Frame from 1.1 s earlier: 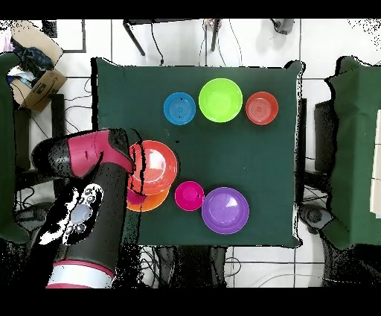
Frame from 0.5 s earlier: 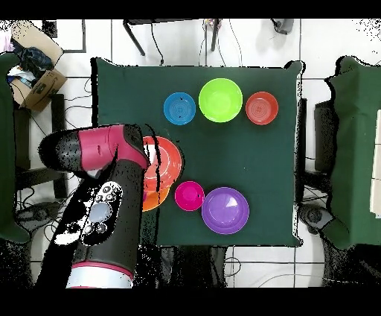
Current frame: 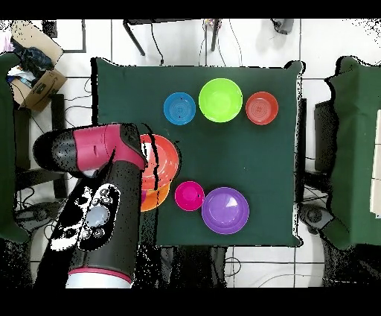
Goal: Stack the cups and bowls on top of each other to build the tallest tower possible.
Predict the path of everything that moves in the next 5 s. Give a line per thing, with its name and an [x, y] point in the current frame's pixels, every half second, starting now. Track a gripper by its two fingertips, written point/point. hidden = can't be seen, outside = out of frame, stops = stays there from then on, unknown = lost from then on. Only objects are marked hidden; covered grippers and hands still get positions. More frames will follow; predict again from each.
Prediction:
large red bowl: [151, 162] [145, 164] [138, 169] [135, 175] [135, 184] [137, 191] [142, 193] [144, 193] [143, 190] stops
gripper: [129, 153]/[129, 153] [124, 156]/[124, 156] [115, 161]/[115, 161] [113, 167]/[113, 167] [114, 180]/[114, 180] [118, 187]/[118, 187] [123, 190]/[123, 190] [125, 188]/[125, 188] [123, 183]/[123, 183] [123, 183]/[123, 183] [118, 182]/[128, 184]

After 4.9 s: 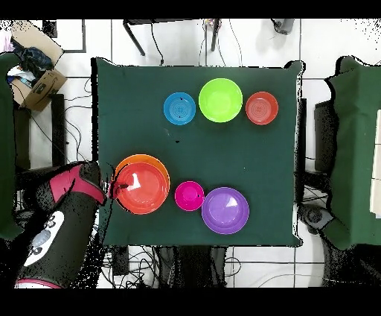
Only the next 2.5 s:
gripper: [121, 183]/[125, 183] [117, 182]/[127, 184] [113, 182]/[123, 183] [109, 178]/[120, 180] [109, 180]/[119, 183] [103, 165]/[114, 167]

